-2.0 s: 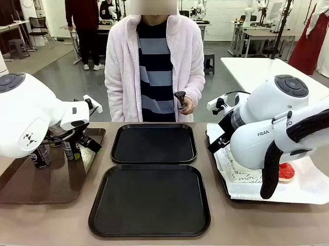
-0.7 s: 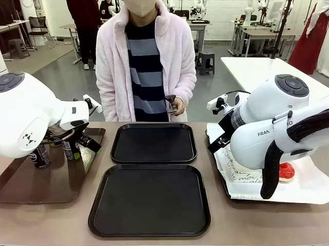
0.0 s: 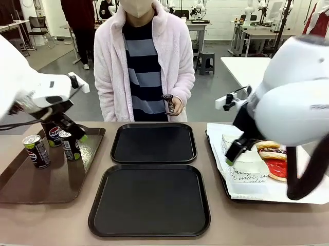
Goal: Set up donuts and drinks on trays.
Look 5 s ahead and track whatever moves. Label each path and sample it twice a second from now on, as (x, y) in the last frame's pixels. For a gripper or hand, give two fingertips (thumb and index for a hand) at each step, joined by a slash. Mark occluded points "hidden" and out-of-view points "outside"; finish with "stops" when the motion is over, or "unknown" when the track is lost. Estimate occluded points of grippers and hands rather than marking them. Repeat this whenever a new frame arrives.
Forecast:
yellow iced donut: (263, 140) (263, 140) (263, 140) (263, 140) (263, 140) (263, 140) (263, 140) (263, 140) (264, 131) (265, 109) (250, 98)
white paper box with script: (238, 142) (238, 142) (238, 142) (238, 142) (238, 142) (238, 142) (238, 142) (238, 142) (238, 142) (238, 142) (230, 136)
metal tongs: (169, 104) (178, 100) (182, 99) (181, 101) (179, 101) (198, 104) (236, 106) (273, 114) (278, 114) (261, 110) (245, 105)
hand on the left: outside outside outside outside outside outside outside outside (143, 113)/(140, 116) (198, 117)/(197, 121) (215, 122)/(215, 130)
hand on the right: (172, 105)/(169, 114) (180, 103)/(177, 113) (184, 103)/(181, 112) (184, 103)/(181, 113) (184, 104)/(181, 114) (203, 103)/(204, 112) (238, 103)/(245, 112) (269, 111)/(282, 118) (275, 111)/(284, 116) (253, 109)/(259, 116) (237, 106)/(241, 113)
robot's left gripper: (83, 141)/(67, 128) (73, 147)/(59, 133) (71, 147)/(56, 143) (30, 117)/(25, 138) outside outside outside stops
robot's right gripper: (249, 151)/(232, 165) (268, 160)/(250, 175) (267, 160)/(250, 166) (301, 161)/(303, 144) outside outside stops

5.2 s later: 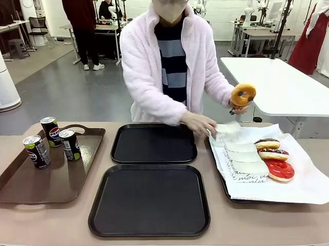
black Pepsi can: (36, 152) (36, 152) (36, 152) (36, 152) (36, 152) (36, 152) (36, 152) (36, 152) (36, 152) (33, 150) (17, 142)
yellow iced donut: (243, 95) (196, 95) (154, 108) (155, 129) (178, 191) (182, 201) (184, 208) stops
white paper box with script: (226, 133) (160, 125) (151, 121) (156, 136) (177, 201) (180, 208) (182, 212) stops
metal tongs: (239, 103) (206, 98) (181, 101) (185, 98) (198, 100) (195, 102) (188, 103) (178, 103) (175, 103) (196, 106) (247, 109)
hand on the left: (216, 125)/(216, 133) (153, 113)/(152, 122) (140, 110)/(142, 119) (143, 125)/(144, 135) (163, 183)/(162, 198) (149, 151)/(147, 159) (136, 127)/(134, 131) (124, 115)/(122, 119) (120, 109)/(117, 113) (125, 107)/(123, 110) (132, 105)/(130, 108)
hand on the right: (232, 105)/(235, 112) (211, 101)/(210, 109) (188, 100)/(187, 107) (189, 100)/(190, 109) (194, 99)/(195, 108) (191, 102)/(191, 111) (186, 104)/(184, 113) (177, 105)/(175, 114) (174, 106)/(172, 115) (196, 106)/(198, 115) (246, 105)/(255, 111)
robot's left gripper: outside (18, 105)/outside (32, 124)/(2, 127) (42, 134)/(15, 137) (42, 134)/(15, 137) (41, 136)/(14, 138) (43, 142)/(17, 142) (45, 147)/(20, 147) (40, 150)/(28, 150) (38, 150)/(29, 150) (27, 137)/(8, 137)

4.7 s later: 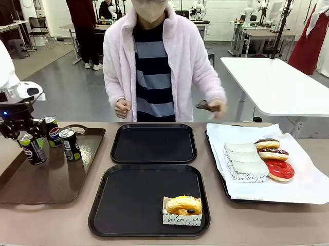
black Pepsi can: (32, 149) (8, 137) (20, 140) (32, 143) (69, 157) (105, 170) (120, 175) stops
chocolate iced donut: (267, 146) (267, 146) (266, 138) (264, 131) (249, 116) (235, 102) (214, 101) (188, 108) (162, 115) (153, 121) (175, 139)
white paper box with script: (241, 152) (241, 152) (241, 152) (241, 152) (231, 143) (220, 134) (203, 129) (181, 127) (159, 124) (153, 127) (174, 146)
metal tongs: (209, 108) (272, 110) (275, 112) (278, 114) (257, 110) (237, 105) (218, 104) (201, 104) (183, 105) (193, 99) (195, 105)
hand on the left: (129, 106)/(126, 109) (135, 105)/(132, 108) (148, 109)/(145, 112) (160, 113)/(158, 117) (178, 119)/(177, 125) (195, 124)/(195, 133) (189, 124)/(190, 134) (168, 120)/(170, 129) (147, 115)/(149, 125) (140, 115)/(142, 125) (163, 137)/(165, 147)
hand on the right: (210, 105)/(215, 114) (269, 105)/(282, 109) (272, 107)/(284, 111) (276, 109)/(286, 113) (256, 108)/(263, 113) (236, 107)/(240, 112) (219, 106)/(221, 112) (204, 105)/(205, 111) (188, 103)/(188, 111) (193, 104)/(192, 113) (192, 105)/(190, 114)
robot's left gripper: (40, 146)/(24, 147) (15, 131)/outside (10, 132)/outside (41, 139)/(20, 139) (105, 157)/(87, 155) (128, 171)/(112, 168) (132, 175)/(115, 171) (136, 175)/(112, 168) (135, 169)/(110, 163) (137, 147)/(110, 142) (138, 151)/(111, 146)

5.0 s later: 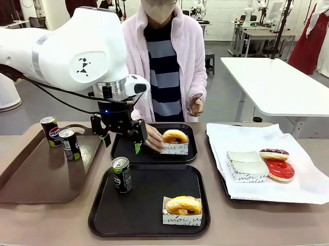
chocolate iced donut: (175, 139) (175, 147) stops
white paper box with script: (244, 161) (244, 161) (244, 161) (244, 161) (244, 161) (244, 161) (244, 161) (244, 161) (232, 141) (175, 113) (142, 115)
metal tongs: (195, 105) (193, 105) (188, 107) (182, 108) (184, 110) (192, 109) (207, 106) (214, 104) (213, 105) (229, 108) (267, 120)
hand on the left: (163, 137)/(165, 147) (163, 142)/(164, 150) (134, 116)/(135, 121) (125, 110)/(126, 114) (123, 109)/(124, 114) (137, 110)/(137, 114) (177, 115)/(175, 120) (231, 152)/(225, 156) (222, 137)/(222, 149) (168, 108)/(168, 116) (132, 105)/(133, 113)
hand on the right: (192, 105)/(190, 114) (191, 106)/(189, 114) (187, 108)/(185, 116) (177, 106)/(177, 115) (175, 107)/(176, 116) (184, 107)/(184, 115) (197, 105)/(199, 113) (202, 103)/(205, 111) (201, 104)/(204, 112) (219, 105)/(224, 114) (263, 114)/(276, 122)
robot's left gripper: (138, 151)/(111, 146) (93, 122)/(65, 123) (71, 116)/(43, 118) (72, 115)/(43, 117) (72, 118)/(45, 119) (76, 129)/(51, 129) (77, 135)/(53, 135) (80, 139)/(57, 139) (83, 142)/(59, 143) (75, 145)/(68, 145) (76, 145)/(61, 145)

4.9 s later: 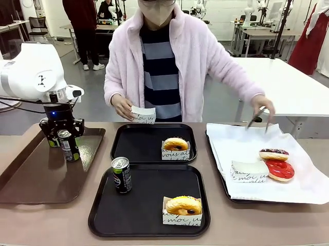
black Pepsi can: (68, 146) (66, 137) (59, 122) (75, 121) (90, 119) (121, 117) (121, 122) (65, 125) (54, 128) stops
dark iced donut with sprinkles: (274, 155) (274, 155) (273, 154) (228, 129) (183, 104) (153, 108) (157, 116) (172, 129) (175, 131) stops
white paper box with script: (142, 115) (142, 114) (144, 114) (148, 116) (151, 119) (153, 120) (159, 121) (173, 132) (175, 134) stops
metal tongs: (261, 118) (293, 127) (295, 130) (247, 115) (199, 99) (177, 102) (180, 94) (194, 95) (187, 97) (182, 97) (188, 97)
hand on the left: (132, 105)/(133, 113) (133, 104)/(134, 113) (136, 104)/(136, 113) (138, 107)/(139, 116) (139, 110)/(142, 119) (141, 111)/(144, 120) (148, 114)/(150, 122) (163, 127)/(165, 135) (135, 113)/(136, 117) (123, 107)/(123, 111) (135, 106)/(133, 110)
hand on the right: (256, 113)/(269, 120) (291, 118)/(301, 129) (293, 121)/(302, 131) (251, 108)/(257, 117) (210, 95)/(212, 103) (185, 96)/(182, 104) (186, 94)/(189, 102) (192, 94)/(196, 102) (186, 98)/(187, 107) (181, 99)/(182, 108) (185, 98)/(185, 107)
robot's left gripper: (72, 145)/(66, 146) (75, 138)/(59, 139) (69, 122)/(50, 123) (68, 123)/(49, 124) (102, 118)/(85, 118) (131, 117)/(116, 117) (129, 121)/(114, 122) (67, 124)/(49, 124) (64, 127)/(46, 126) stops

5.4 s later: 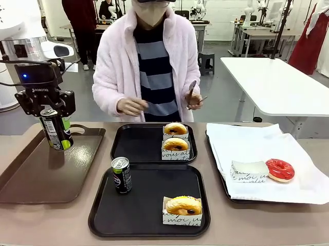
black Pepsi can: (57, 130) (63, 129) (71, 128) (79, 127) (62, 133) (37, 136) (37, 137) (50, 132) (77, 122) (93, 121) (96, 125)
red iced donut: (280, 170) (280, 170) (280, 170) (280, 170) (280, 170) (281, 171) (244, 137) (187, 97) (156, 93) (157, 102) (160, 112)
white paper box with script: (249, 172) (249, 172) (241, 164) (194, 128) (133, 115) (132, 108) (140, 105) (151, 103) (156, 101) (159, 109) (165, 121)
metal tongs: (194, 97) (209, 97) (214, 97) (228, 111) (262, 133) (270, 143) (243, 122) (201, 94) (182, 88) (185, 87) (189, 86)
hand on the left: (148, 105)/(145, 109) (213, 146)/(220, 148) (230, 158)/(235, 168) (183, 123)/(185, 133) (123, 104)/(125, 114) (122, 98)/(124, 108) (129, 97)/(132, 106) (140, 97)/(145, 104) (146, 95)/(150, 102) (147, 103)/(152, 110) (149, 114)/(155, 124)
hand on the right: (189, 97)/(189, 107) (200, 97)/(203, 105) (203, 97)/(206, 104) (216, 105)/(222, 113) (249, 122)/(261, 130) (257, 131)/(269, 138) (238, 115)/(245, 122) (207, 92)/(209, 99) (192, 84)/(190, 92) (191, 87)/(188, 95) (189, 90)/(187, 98)
robot's left gripper: (67, 129)/(48, 128) (73, 128)/(55, 127) (80, 127)/(63, 126) (92, 126)/(75, 125) (72, 133)/(55, 131) (46, 136)/(29, 133) (46, 138)/(28, 135) (57, 134)/(41, 131) (86, 121)/(72, 118) (106, 121)/(92, 119) (80, 133)/(66, 129)

